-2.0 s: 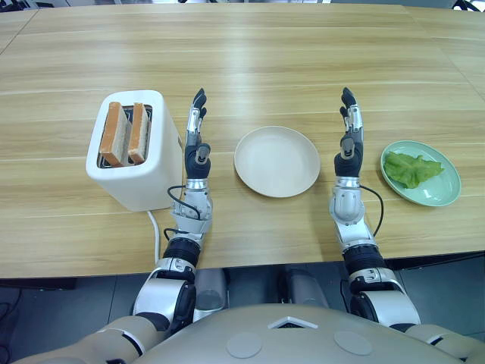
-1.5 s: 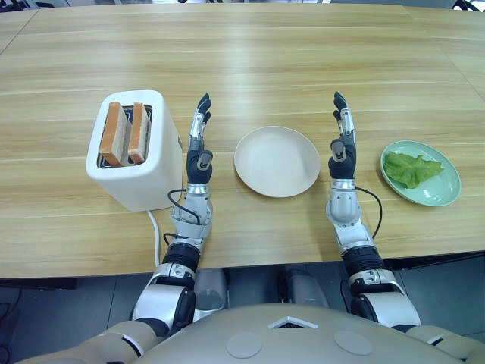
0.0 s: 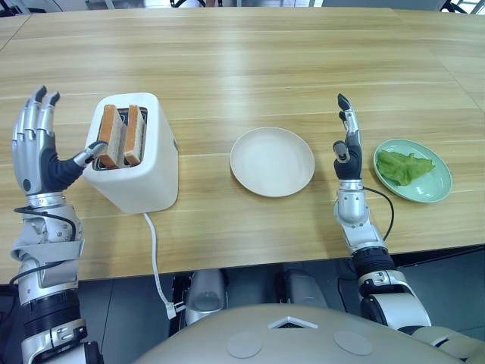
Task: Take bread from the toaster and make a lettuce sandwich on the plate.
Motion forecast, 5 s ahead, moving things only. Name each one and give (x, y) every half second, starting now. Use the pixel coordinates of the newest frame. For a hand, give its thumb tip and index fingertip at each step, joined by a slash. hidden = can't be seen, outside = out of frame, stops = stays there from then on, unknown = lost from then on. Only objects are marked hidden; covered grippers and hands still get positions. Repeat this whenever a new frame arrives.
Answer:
slice of white bread: (117, 137) (117, 137) (121, 135) (125, 129) (113, 120) (90, 105) (67, 89) (55, 58) (244, 94) (264, 129) (280, 157)
slice of white bread: (138, 136) (138, 136) (128, 135) (111, 132) (113, 129) (122, 130) (132, 131) stops
left robot hand: (104, 145)/(57, 94) (124, 158)/(85, 115) (130, 159)/(101, 133) (117, 145)/(99, 138) (100, 130)/(83, 125) (69, 105)/(50, 101) (39, 80)/(18, 77) (2, 53)/(0, 36) (210, 73)/(205, 63) (243, 109)/(233, 103) (268, 138)/(257, 134)
right robot hand: (339, 146)/(340, 95) (343, 144)/(347, 95) (345, 145)/(350, 97) (343, 148)/(348, 101) (342, 149)/(349, 103) (343, 149)/(351, 104) (344, 149)/(353, 105) (343, 146)/(353, 105) (369, 137)/(387, 97) (386, 137)/(408, 98) (407, 137)/(434, 104)

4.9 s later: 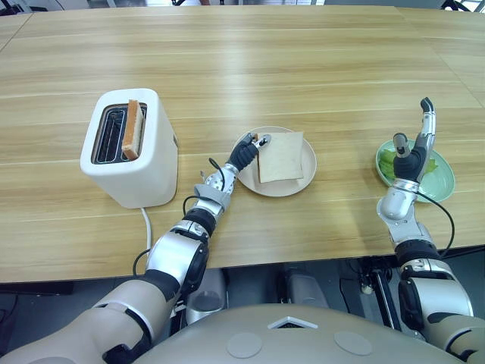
mint green plate: (415, 171) (415, 171) (415, 171) (416, 170) (418, 169) (422, 168) (424, 168) stops
left robot hand: (269, 137)/(256, 135) (266, 141)/(260, 132) (253, 143)/(245, 124) (247, 157)/(238, 127) (248, 162)/(240, 126) (248, 163)/(240, 127) stops
right robot hand: (399, 136)/(425, 99) (436, 137)/(467, 124) (422, 148)/(453, 135) (398, 163)/(427, 149) (410, 172)/(439, 161) (424, 175)/(441, 162) (428, 171)/(443, 156) (409, 160)/(447, 137) (396, 161)/(430, 143) (386, 167)/(418, 153) (397, 173)/(431, 161)

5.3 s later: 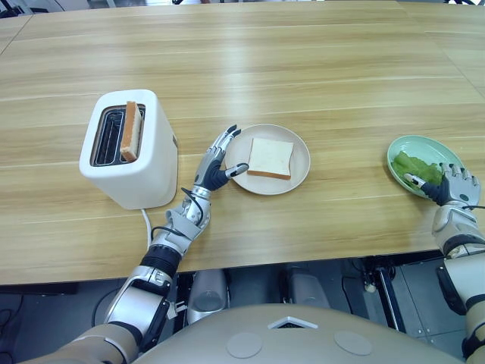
green lettuce leaf: (416, 170) (415, 174) (413, 166) (403, 151) (369, 134) (310, 127) (280, 139) (264, 146) (269, 146) (267, 150) (267, 150)
left robot hand: (248, 166)/(240, 131) (248, 167)/(241, 131) (248, 167)/(240, 132) (248, 167)/(240, 131) (248, 165)/(241, 130) (250, 163)/(242, 130) (252, 164)/(245, 130) (253, 163)/(246, 129) (252, 162)/(244, 129) (237, 162)/(229, 118) (173, 160)/(134, 103)
right robot hand: (405, 176)/(441, 165) (424, 189)/(439, 175) (430, 174)/(440, 163) (423, 154)/(431, 143) (389, 136)/(393, 123) (328, 127)/(329, 113) (297, 139)/(297, 125) (280, 148)/(282, 132) (281, 155)/(293, 131) (286, 156)/(305, 120) (297, 149)/(320, 109)

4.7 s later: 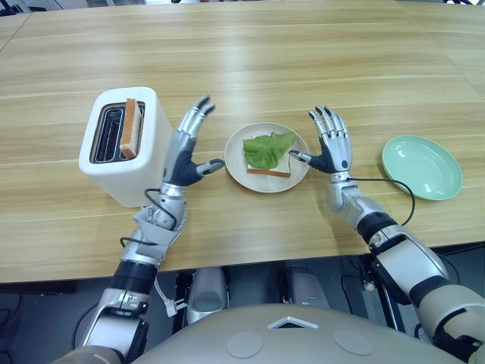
slice of white bread: (132, 131) (132, 131) (133, 130) (134, 128) (129, 127) (120, 119) (101, 86) (146, 55) (258, 104) (279, 136) (275, 145)
left robot hand: (224, 163)/(214, 106) (139, 158)/(80, 100) (148, 149)/(104, 107) (147, 141)/(119, 119) (135, 136)/(118, 123) (116, 119)/(102, 109) (78, 87)/(62, 80) (110, 41)/(99, 28) (239, 86)/(233, 76) (270, 117)/(265, 109) (268, 125)/(262, 117)
right robot hand: (290, 152)/(310, 112) (302, 148)/(327, 106) (299, 150)/(324, 109) (299, 151)/(323, 112) (297, 151)/(323, 112) (297, 150)/(324, 111) (298, 151)/(325, 112) (299, 150)/(326, 113) (325, 145)/(359, 102) (303, 170)/(320, 120) (277, 202)/(277, 152)

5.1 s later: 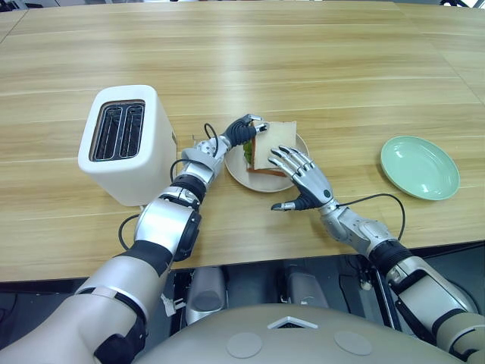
slice of white bread: (269, 157) (269, 157) (269, 157) (267, 157) (265, 157) (264, 157) (264, 157) (264, 157) (262, 147) (257, 130) (259, 130)
slice of white bread: (274, 146) (271, 148) (268, 151) (264, 153) (261, 154) (264, 154) (266, 154) (264, 154) (262, 144) (258, 128) (259, 128)
green lettuce leaf: (267, 150) (266, 150) (266, 149) (264, 150) (260, 151) (263, 150) (263, 149) (261, 149) (259, 140) (255, 124) (257, 124)
beige plate: (266, 158) (266, 158) (266, 158) (264, 158) (262, 158) (263, 158) (263, 157) (261, 157) (258, 147) (254, 130) (256, 130)
left robot hand: (268, 126)/(261, 118) (264, 131)/(257, 123) (260, 136)/(253, 128) (259, 127)/(250, 108) (258, 115)/(247, 82) (248, 144)/(240, 106) (251, 199)/(252, 178) (255, 211)/(259, 203) (250, 187)/(253, 180) (244, 158)/(246, 151) (225, 162)/(227, 129)
right robot hand: (272, 208)/(269, 159) (270, 205)/(268, 160) (267, 202)/(266, 161) (265, 200)/(264, 162) (262, 198)/(261, 162) (278, 180)/(282, 140) (295, 187)/(295, 164) (290, 198)/(287, 189) (282, 182)/(279, 174) (276, 158)/(275, 149) (309, 159)/(303, 127)

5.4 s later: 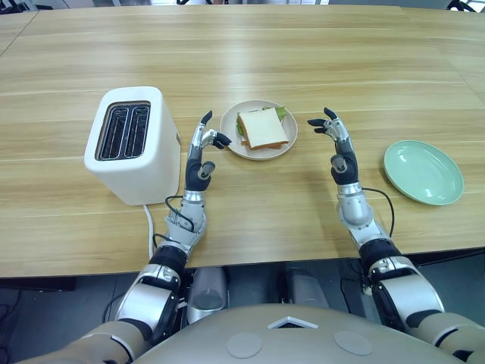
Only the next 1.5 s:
left robot hand: (209, 165)/(211, 112) (208, 166)/(207, 115) (206, 166)/(204, 117) (205, 167)/(202, 118)

